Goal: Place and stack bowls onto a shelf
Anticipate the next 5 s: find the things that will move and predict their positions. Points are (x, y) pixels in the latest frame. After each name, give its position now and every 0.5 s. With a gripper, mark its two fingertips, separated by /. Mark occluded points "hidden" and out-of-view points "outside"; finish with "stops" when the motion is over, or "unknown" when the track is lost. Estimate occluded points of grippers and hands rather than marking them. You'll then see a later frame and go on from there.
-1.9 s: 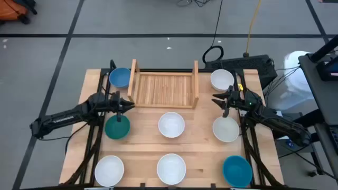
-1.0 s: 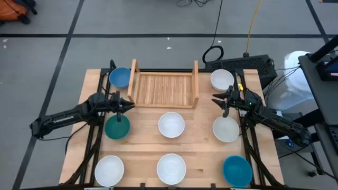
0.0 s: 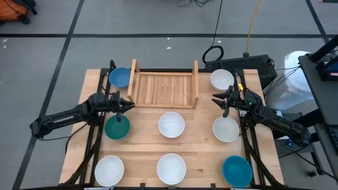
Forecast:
robot's right gripper: (212, 99)/(213, 96) (212, 99)/(213, 95) (215, 95)/(215, 91) (225, 89)/(226, 85) (225, 87)/(227, 83) (221, 86)/(224, 83) (221, 87)/(223, 84) (219, 89)/(221, 86) (218, 90)/(220, 87) stops

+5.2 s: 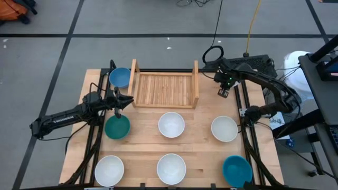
white bowl: (227, 77) (233, 62) (211, 53) (199, 64) (187, 76) (181, 83) (183, 84) (184, 85) (183, 85) stops
robot's left gripper: (134, 98)/(134, 101) (134, 98)/(134, 101) (133, 96)/(133, 99) (131, 94)/(132, 97) (130, 93)/(131, 95) (130, 93)/(131, 95) (130, 93)/(131, 95) (130, 93)/(131, 95) (130, 93)/(131, 95) (130, 93)/(131, 95) (129, 90)/(129, 92)
robot's right gripper: (223, 87)/(223, 87) (226, 75)/(226, 75) (205, 68)/(205, 68) (182, 75)/(182, 75) (176, 87)/(176, 87) (179, 95)/(179, 95) (185, 92)/(185, 92) (184, 95)/(184, 95) (185, 98)/(184, 96) (181, 95)/(180, 92) (180, 86)/(180, 82)

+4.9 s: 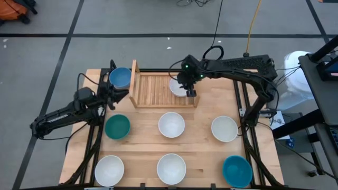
robot's left gripper: (129, 91)/(130, 92) (129, 92)/(129, 93) (117, 90)/(118, 93) (108, 101)/(109, 103) (112, 111)/(112, 113) (115, 113)/(116, 115) (122, 119)/(124, 120) (131, 130)/(133, 130) (132, 130)/(135, 131) (129, 130)/(132, 131) (127, 131)/(130, 132)
robot's right gripper: (180, 87)/(179, 83) (184, 78)/(184, 74) (194, 71)/(195, 66) (199, 69)/(199, 65) stops

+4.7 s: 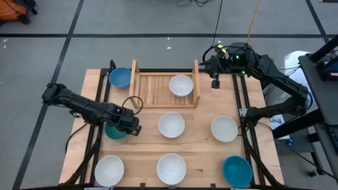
green bowl: (117, 127) (117, 127) (117, 127) (117, 127) (117, 127) (117, 127) (115, 123) (109, 113) (124, 96) (139, 78) (152, 77)
robot's left gripper: (129, 131)/(131, 132) (128, 131)/(130, 132) (127, 131)/(129, 132) (127, 131)/(130, 132) (129, 132)/(131, 133) (129, 132)/(131, 133) (127, 133)/(127, 133) (123, 119)/(123, 119) (133, 97)/(133, 98) (148, 80)/(148, 80) (159, 88)/(159, 88)

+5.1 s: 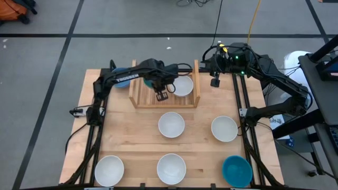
green bowl: (154, 79) (155, 81) (154, 83) (153, 84) (153, 84) (153, 84) stops
robot's left gripper: (160, 89)/(160, 89) (160, 90)/(160, 90) (158, 94)/(158, 94) (159, 93)/(159, 94) (159, 93)/(159, 94) (157, 91)/(157, 92) (156, 92)/(157, 93) (156, 92)/(157, 93) (154, 93)/(155, 94) (153, 93)/(154, 95) (154, 84)/(154, 85)

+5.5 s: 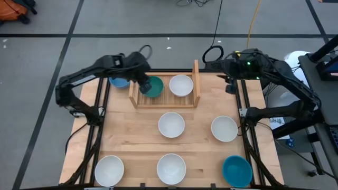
pale grey bowl: (224, 129) (224, 129) (224, 129) (224, 129) (224, 129) (224, 129) (224, 129) (224, 129) (222, 127) (217, 122) (215, 111)
robot's left gripper: (148, 77)/(149, 79) (136, 74)/(136, 75) (130, 76)/(131, 77) (127, 80)/(128, 82) stops
robot's right gripper: (217, 75)/(218, 71) (230, 92)/(231, 88) (227, 99)/(227, 96) (225, 106)/(225, 102) (226, 115)/(226, 112) (223, 119)/(224, 116) (219, 118)/(219, 116) (218, 120)/(218, 117) (217, 119)/(217, 119) (219, 112)/(219, 112) (214, 94)/(214, 94)

